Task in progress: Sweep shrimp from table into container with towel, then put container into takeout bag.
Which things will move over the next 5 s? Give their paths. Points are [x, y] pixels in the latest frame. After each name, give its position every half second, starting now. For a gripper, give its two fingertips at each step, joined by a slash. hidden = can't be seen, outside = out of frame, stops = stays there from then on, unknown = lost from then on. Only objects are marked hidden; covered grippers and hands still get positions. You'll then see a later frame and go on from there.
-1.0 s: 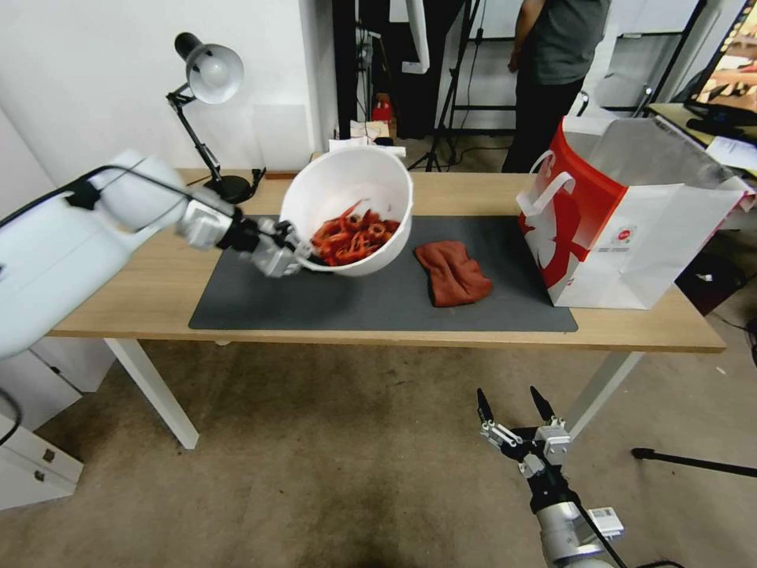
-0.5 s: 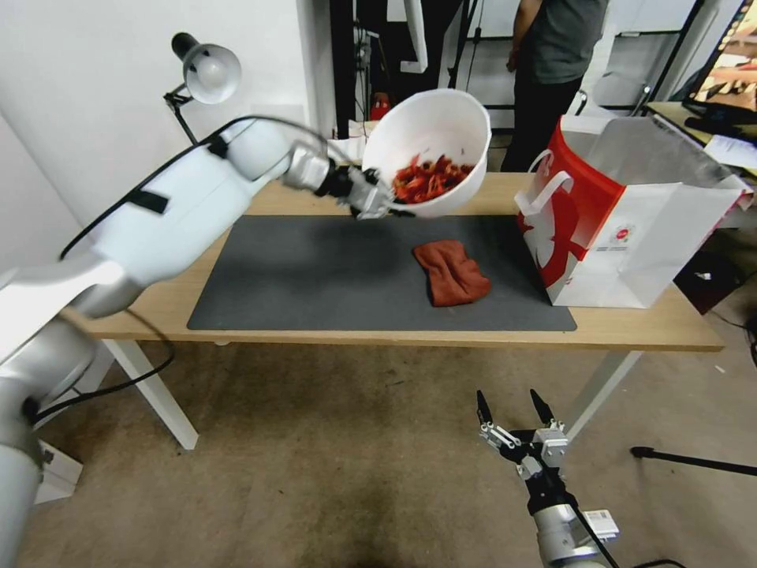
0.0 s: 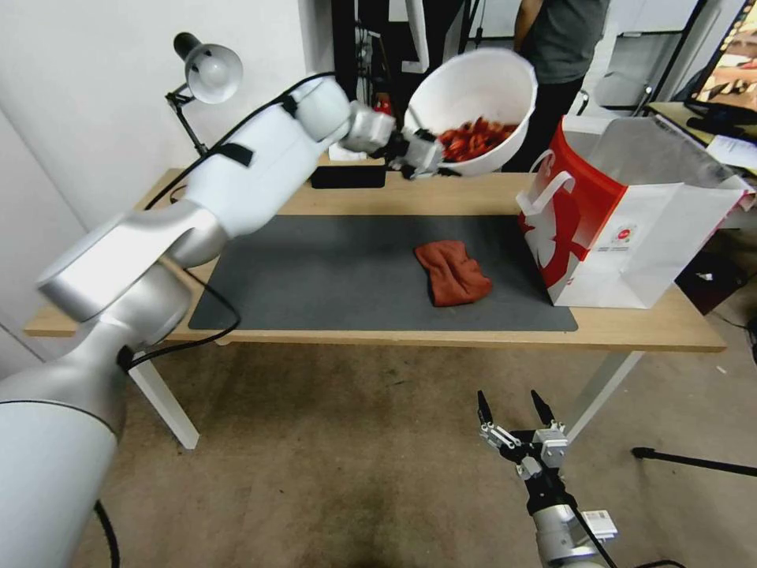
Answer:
white container of shrimp: [470, 114] [557, 50] [632, 90] [627, 125] [621, 131] [616, 141] [604, 188] [597, 217] stops
robot's left gripper: [459, 173]/[459, 173] [542, 123]/[542, 123] [601, 166]/[601, 167] [578, 194]/[578, 195] [570, 193]/[569, 194] [590, 168]/[568, 201] [609, 154]/[571, 212] [624, 144]/[588, 207] [523, 108]/[520, 174] [328, 185]/[378, 199] [246, 267]/[298, 273]
robot's right gripper: [533, 393]/[482, 393] [533, 397]/[481, 397] [538, 407]/[486, 406] [537, 410]/[485, 408] [539, 408]/[487, 406] [536, 406]/[485, 405] [533, 405]/[482, 403] [532, 404]/[481, 403] [535, 401]/[485, 399] [530, 393]/[481, 392] [527, 389]/[477, 389]

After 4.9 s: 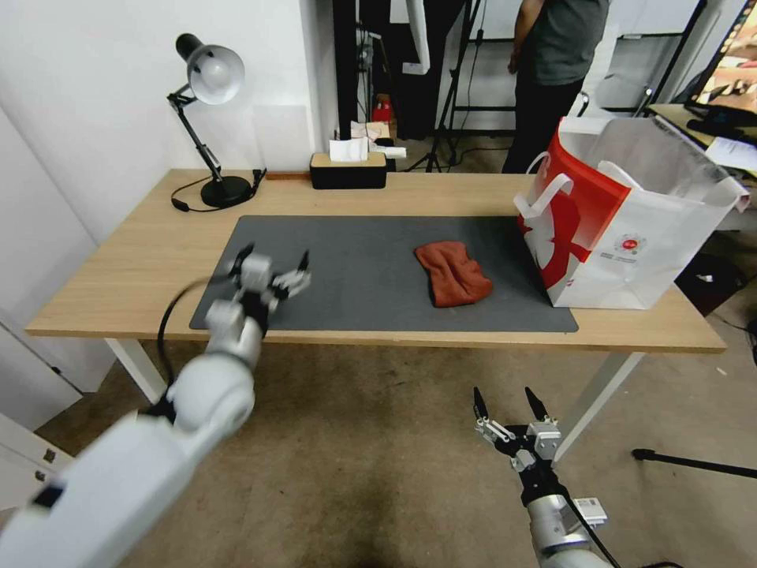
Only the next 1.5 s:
robot's left gripper: [255, 246]/[306, 254] [209, 350]/[263, 352] [203, 383]/[255, 384] [208, 368]/[259, 370]
robot's right gripper: [527, 390]/[478, 389] [526, 382]/[475, 385] [536, 366]/[484, 373] [537, 363]/[485, 370]

